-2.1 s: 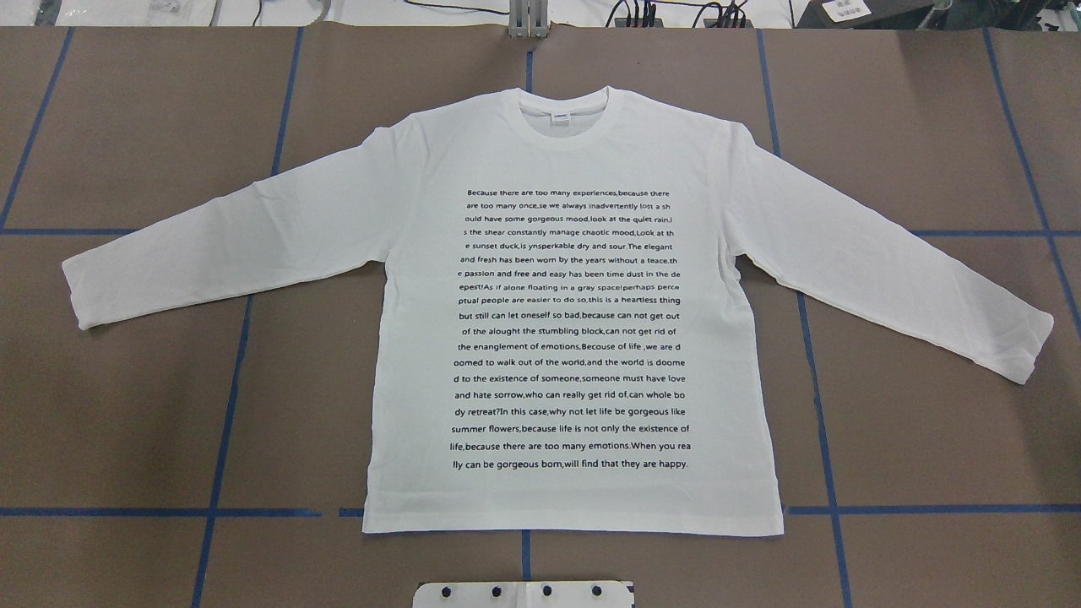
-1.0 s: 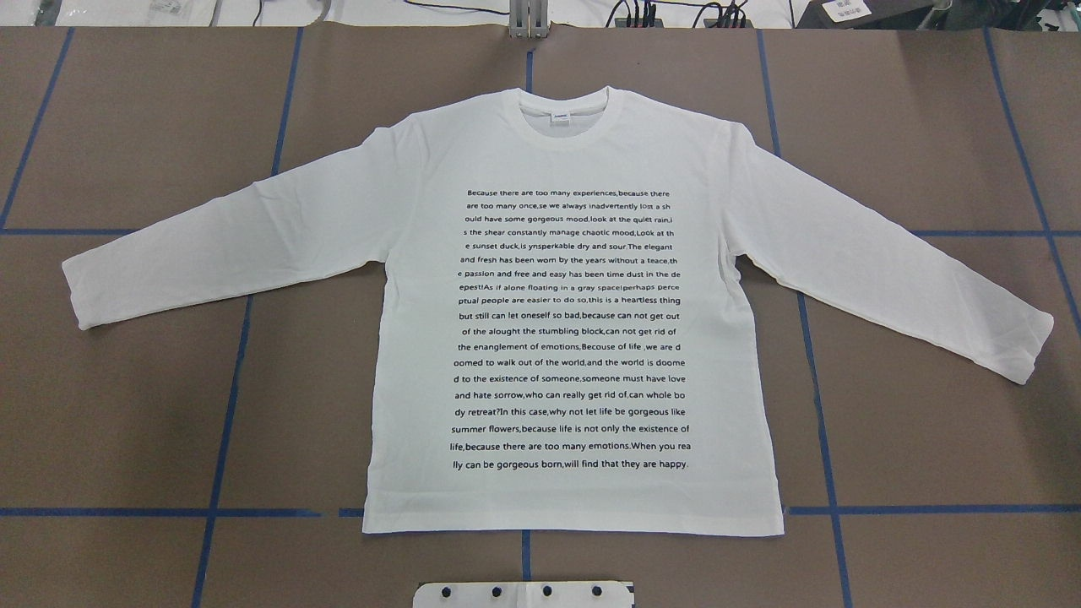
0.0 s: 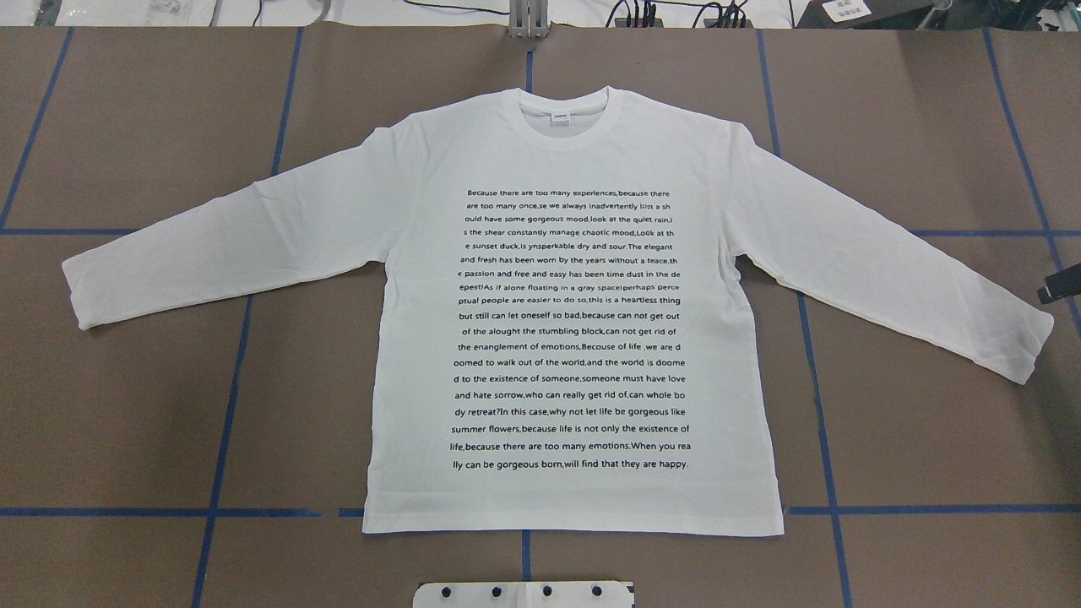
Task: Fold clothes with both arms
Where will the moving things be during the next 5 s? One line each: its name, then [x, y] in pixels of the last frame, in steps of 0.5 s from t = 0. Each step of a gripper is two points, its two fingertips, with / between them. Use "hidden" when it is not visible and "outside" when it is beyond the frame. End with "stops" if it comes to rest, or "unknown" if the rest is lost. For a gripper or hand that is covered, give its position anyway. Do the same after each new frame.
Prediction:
white long-sleeve printed shirt: [564, 309] [564, 309] [564, 309] [563, 308] [563, 308] [558, 306] [539, 304] [524, 306] [513, 311] stops
robot's right gripper: [1044, 297]/outside [1021, 324]/[1078, 317] [1016, 331]/[1063, 324] [1020, 330]/[1051, 325] [1022, 315]/[1024, 315] [984, 273]/[986, 272] [838, 163]/[840, 163] [614, 114]/[616, 114] [449, 148]/[452, 148] [439, 185]/[442, 185] [395, 171]/[415, 170]

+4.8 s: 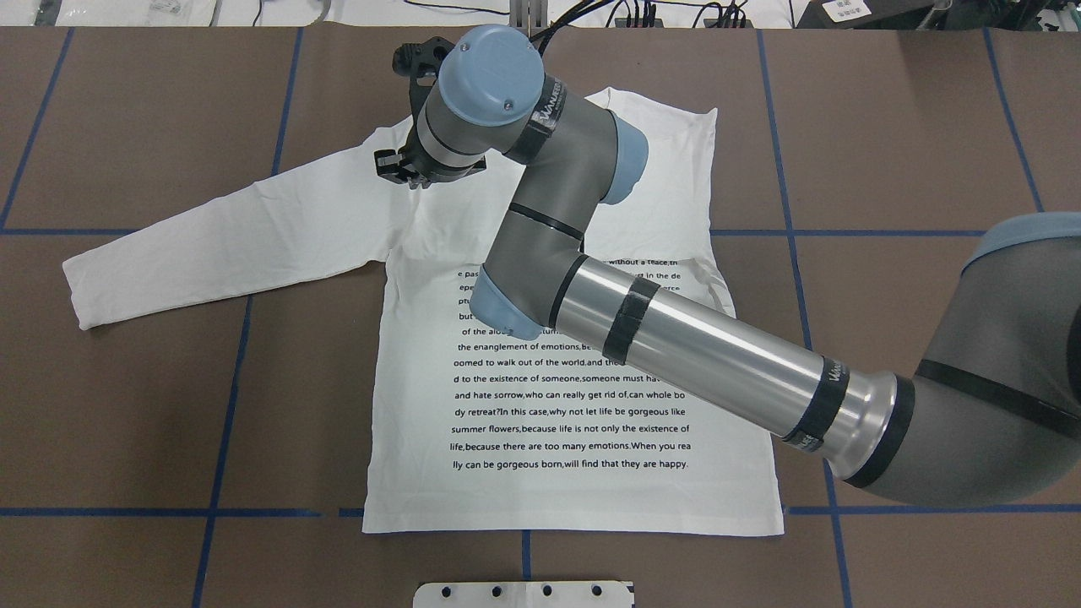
robot's left gripper: outside outside outside outside/[33, 219] [22, 273]/[82, 265] [42, 280]/[99, 275] [52, 286]/[110, 282] [46, 291]/[99, 287] [58, 291]/[94, 289] [84, 285]/[84, 284] [101, 274]/[102, 274]
robot's right gripper: [414, 180]/[421, 180] [375, 164]/[426, 161] [447, 163]/[514, 162] [615, 143]/[686, 137] [817, 129]/[890, 113] [870, 139]/[944, 124] [881, 130]/[955, 120] [879, 129]/[953, 119] [880, 130]/[954, 120] [883, 131]/[957, 121] [894, 137]/[968, 128]

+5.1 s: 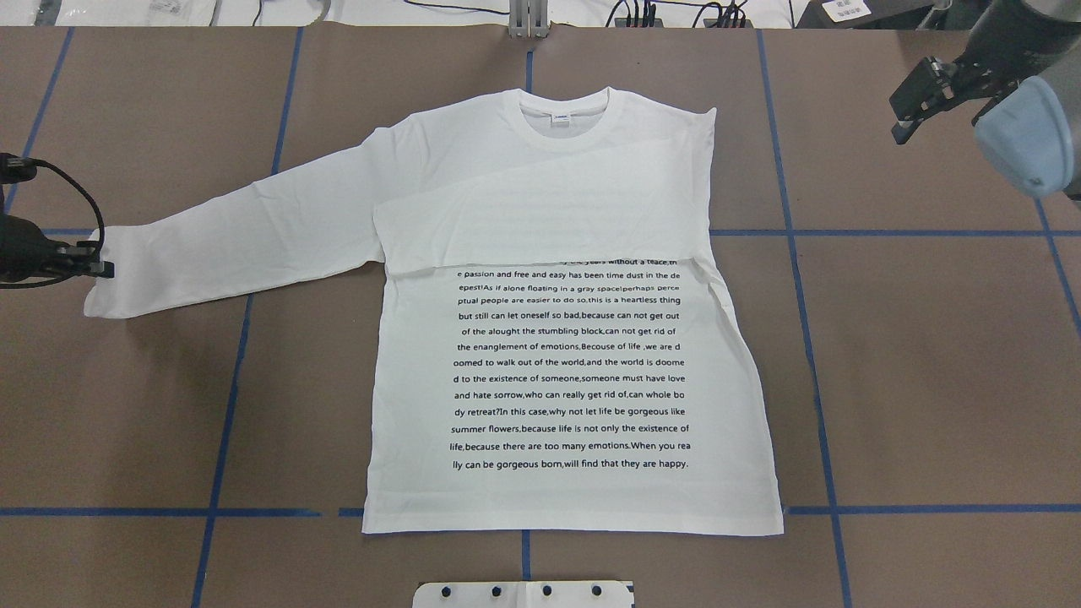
white long-sleeve printed shirt: [517, 312] [532, 313] [550, 316] [561, 320] stops
robot's left gripper: [109, 270]/[110, 270] [214, 213]/[215, 212] [383, 149]/[384, 149] [544, 82]/[546, 81] [624, 143]/[625, 142] [621, 170]/[623, 169] [645, 221]/[646, 220] [663, 251]/[664, 251] [666, 258]/[677, 253] [632, 254]/[689, 232] [532, 267]/[593, 248]
robot's right gripper: [899, 140]/[974, 131] [939, 174]/[1013, 162] [951, 186]/[1023, 174] [949, 187]/[1021, 177] [942, 190]/[1014, 182] [934, 191]/[1006, 184] [926, 190]/[996, 183] [926, 193]/[996, 186] [916, 187]/[984, 181] [891, 187]/[955, 184] [844, 230]/[909, 233]

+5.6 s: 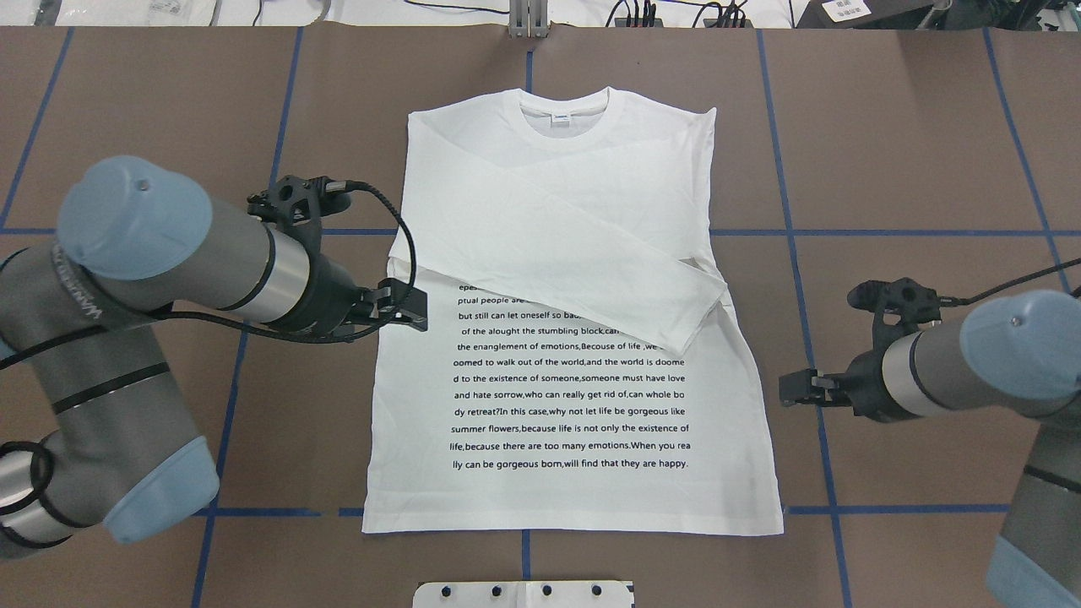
robot's left gripper: [356, 333]/[423, 323] [302, 365]/[370, 359] [301, 371]/[369, 365] [298, 372]/[366, 366] [298, 375]/[365, 369] [297, 377]/[365, 371] [300, 414]/[368, 408] [321, 519]/[390, 508] [334, 525]/[402, 514] [345, 520]/[412, 509] [350, 520]/[413, 509]
robot's right gripper: [785, 397]/[852, 405] [754, 486]/[821, 491] [748, 518]/[813, 519] [747, 520]/[806, 522] [754, 522]/[793, 522] [768, 521]/[772, 521] [764, 512]/[766, 512] [761, 502]/[763, 503] [761, 496]/[764, 496] stops

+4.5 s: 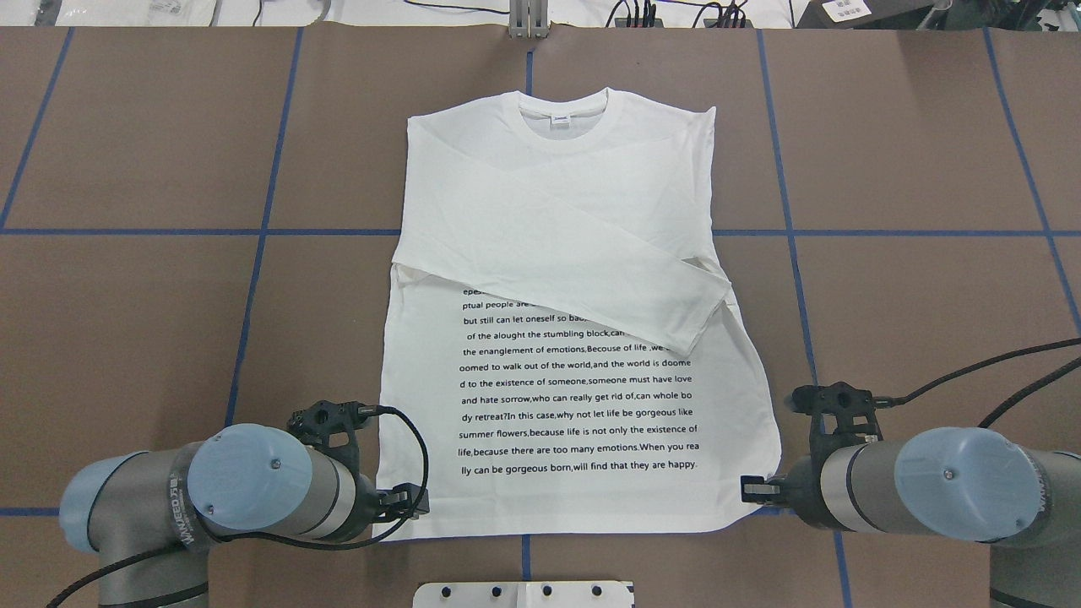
white long-sleeve printed shirt: [569, 324] [569, 324] [569, 324] [569, 324] [569, 324] [569, 324] [567, 335] [562, 385] [562, 393] [559, 322] [558, 305]
robot's left gripper: [346, 521]/[413, 509] [351, 520]/[413, 509] [353, 529]/[412, 519] [365, 531]/[410, 523] [393, 528]/[405, 525] [404, 513]/[406, 513] [377, 519]/[380, 518] [334, 601]/[337, 601] [327, 603]/[329, 603] [321, 409]/[324, 408] [331, 288]/[333, 287]
robot's right gripper: [756, 492]/[759, 493] [756, 489]/[759, 489] [758, 485]/[760, 485] [760, 481]/[762, 481] [761, 479]/[763, 479] [762, 471]/[765, 472] [777, 501]/[780, 501] [809, 593]/[812, 593] [812, 545]/[815, 545] [795, 375]/[798, 375] [757, 245]/[759, 246]

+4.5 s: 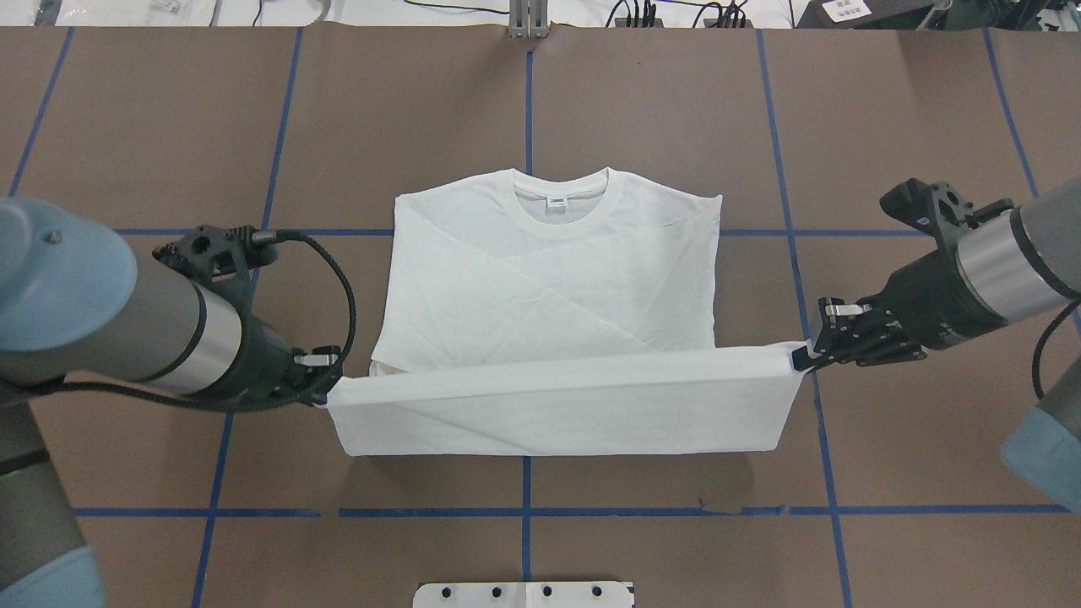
white long-sleeve printed shirt: [559, 316] [557, 304] [556, 292] [554, 281] stops
robot's left gripper: [321, 393]/[323, 393] [332, 283]/[334, 282] [352, 234]/[355, 233] [377, 189]/[379, 189] [383, 176]/[385, 175] [385, 180]/[387, 179] [364, 183]/[396, 172] [339, 167]/[387, 150] [337, 164]/[385, 147] stops
robot's right gripper: [794, 363]/[797, 363] [752, 236]/[754, 237] [727, 176]/[729, 177] [724, 164]/[726, 165] [719, 180]/[721, 181] [706, 190]/[708, 191] [687, 168]/[723, 182] [678, 185]/[735, 207] [681, 301]/[740, 317] [688, 340]/[746, 353] [699, 350]/[740, 359]

